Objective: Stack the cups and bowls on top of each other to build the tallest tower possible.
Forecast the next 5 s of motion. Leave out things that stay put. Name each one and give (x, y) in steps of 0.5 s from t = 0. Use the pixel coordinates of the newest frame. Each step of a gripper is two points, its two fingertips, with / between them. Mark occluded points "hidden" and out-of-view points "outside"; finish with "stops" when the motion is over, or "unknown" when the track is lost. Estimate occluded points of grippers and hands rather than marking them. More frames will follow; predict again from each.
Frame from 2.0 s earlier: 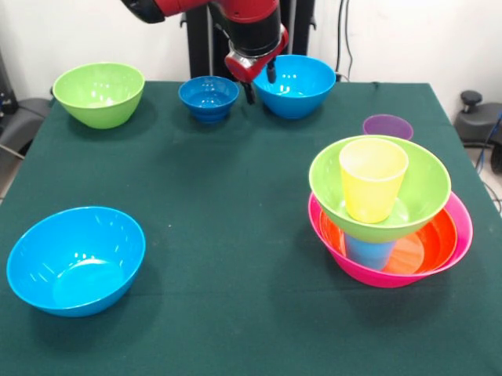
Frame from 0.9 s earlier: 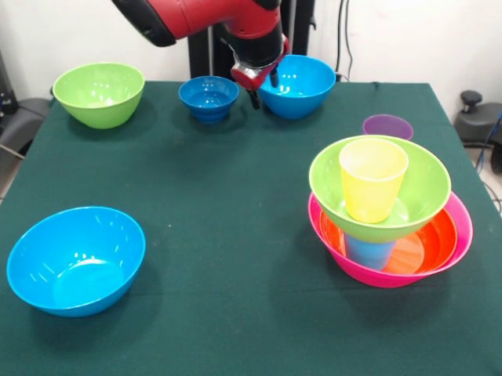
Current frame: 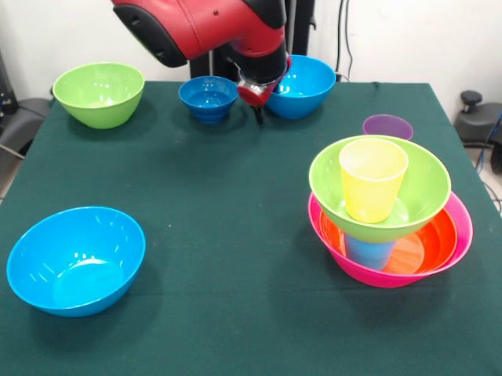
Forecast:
large blue bowl: (294, 86) (294, 86) (289, 87) (289, 92) (286, 98) (297, 98) (298, 82) (296, 63) (309, 52) (341, 47) (375, 56)
gripper: (279, 102)/(268, 118) (277, 110)/(267, 125) (274, 114)/(272, 118) (273, 118)/(273, 118) (266, 117)/(266, 117) (270, 115)/(270, 115) (268, 101)/(268, 101) (262, 83)/(262, 83) (273, 75)/(273, 75) (299, 73)/(299, 73) (326, 86)/(326, 86)

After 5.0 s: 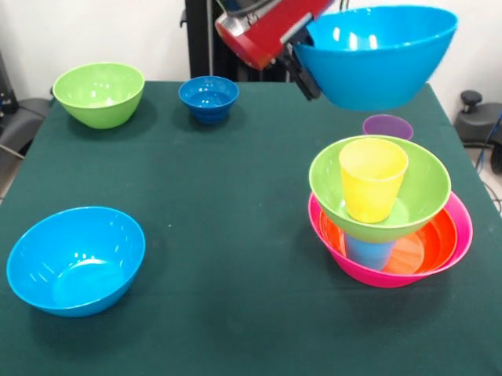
large blue bowl: (375, 56) (411, 114) (403, 125) (372, 106) (364, 88) (367, 83) (368, 95) (370, 109) (369, 112) (369, 112) (378, 113)
gripper: (326, 86)/(326, 86) (360, 150)/(360, 150) (353, 168)/(353, 168) (318, 144)/(318, 144) (310, 120)/(310, 120) (313, 116)/(313, 116) (315, 128)/(315, 128) (321, 146)/(321, 146) (320, 146)/(320, 146) (319, 146)/(319, 146) (328, 147)/(328, 147)

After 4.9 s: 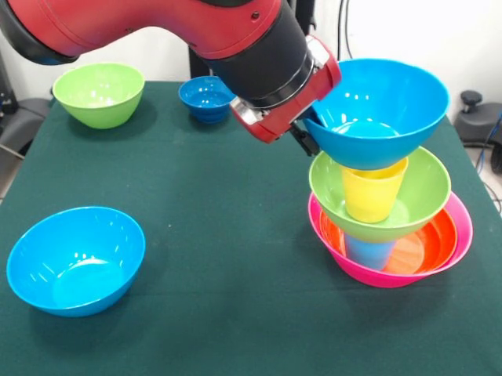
large blue bowl: (374, 113) (393, 116) (406, 126) (405, 129) (403, 131) (399, 127) (397, 112) (400, 99) (388, 97) (378, 100) (376, 105)
gripper: (325, 147)/(325, 147) (344, 150)/(344, 150) (356, 164)/(356, 164) (353, 169)/(353, 169) (353, 169)/(353, 169) (347, 166)/(347, 166) (351, 151)/(351, 151) (357, 134)/(357, 134) (347, 133)/(347, 133) (335, 134)/(335, 134) (332, 141)/(332, 141)

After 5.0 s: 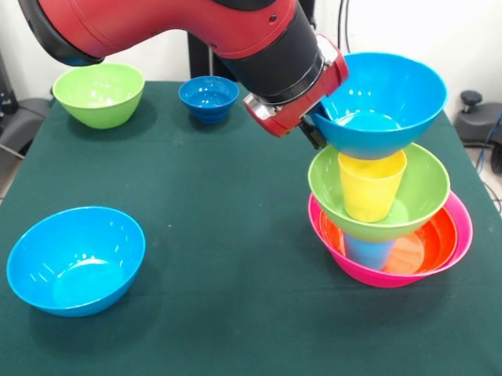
large blue bowl: (376, 105) (376, 110) (372, 111) (367, 115) (369, 117) (370, 117) (370, 117) (372, 117) (372, 117) (363, 116) (330, 111)
yellow cup: (371, 179) (371, 179) (371, 179) (371, 179) (371, 179) (371, 179) (371, 179) (372, 179) (372, 179) (367, 177) (352, 168)
green bowl: (379, 188) (379, 188) (379, 188) (379, 188) (379, 188) (379, 188) (379, 188) (380, 188) (380, 188) (375, 186) (361, 179)
gripper: (332, 141)/(332, 141) (329, 146)/(329, 146) (327, 146)/(327, 146) (323, 149)/(323, 149) (327, 156)/(327, 156) (328, 154)/(328, 154) (328, 154)/(328, 154) (329, 155)/(329, 155) (329, 155)/(329, 155) (337, 150)/(324, 160) (345, 144)/(317, 167)

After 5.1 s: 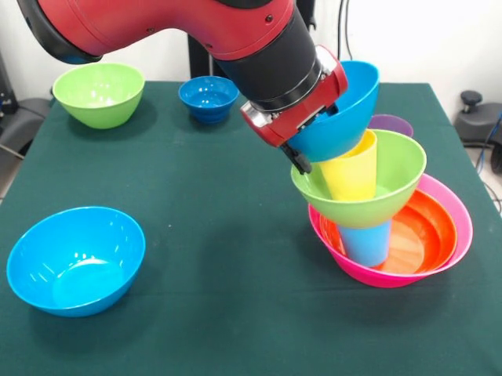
large blue bowl: (323, 110) (322, 110) (336, 108) (386, 108) (425, 122) (431, 165) (424, 181) (436, 149) (447, 150) (449, 137) (451, 110)
yellow cup: (349, 166) (347, 166) (357, 167) (379, 171) (391, 180) (396, 184) (396, 179) (394, 173) (397, 175) stops
green bowl: (358, 178) (357, 178) (367, 180) (384, 183) (390, 184) (390, 188) (397, 183) (398, 171) (403, 173) stops
light blue cup: (364, 232) (364, 232) (366, 233) (370, 232) (372, 231) (371, 232) (377, 227) (382, 221) (387, 221) stops
gripper: (345, 144)/(317, 167) (344, 143)/(316, 165) (349, 144)/(321, 167) (382, 159)/(353, 183) (415, 169)/(386, 194) (404, 170)/(374, 195) (387, 174)/(359, 196) (386, 185)/(386, 185) (397, 185)/(397, 185) (398, 180)/(398, 180) (406, 149)/(406, 149)

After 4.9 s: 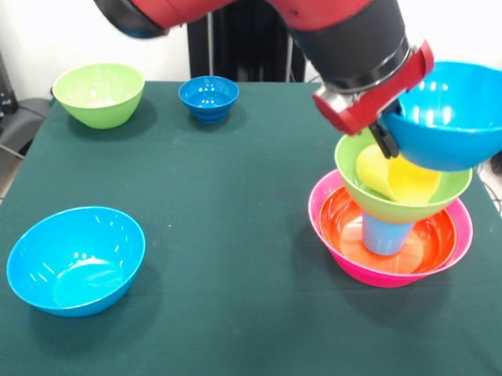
large blue bowl: (450, 114) (456, 93) (438, 99) (417, 120) (410, 121) (405, 125) (381, 123) (352, 121) (351, 124) (354, 129) (357, 136)
yellow cup: (398, 174) (403, 174) (395, 175) (395, 175) (395, 176) (397, 177) (392, 170) (380, 161) (379, 163) (381, 170) (380, 178)
green bowl: (403, 172) (403, 172) (403, 172) (403, 172) (403, 172) (404, 173) (395, 169) (382, 163) (382, 164) (387, 168) (389, 172)
gripper: (403, 155)/(403, 155) (412, 128)/(412, 128) (395, 133)/(395, 133) (366, 151)/(366, 151) (364, 149)/(364, 149) (370, 151)/(370, 151) (386, 145)/(356, 166) (384, 146)/(354, 167) (384, 147)/(354, 169) (390, 145)/(359, 166) (393, 126)/(361, 148)

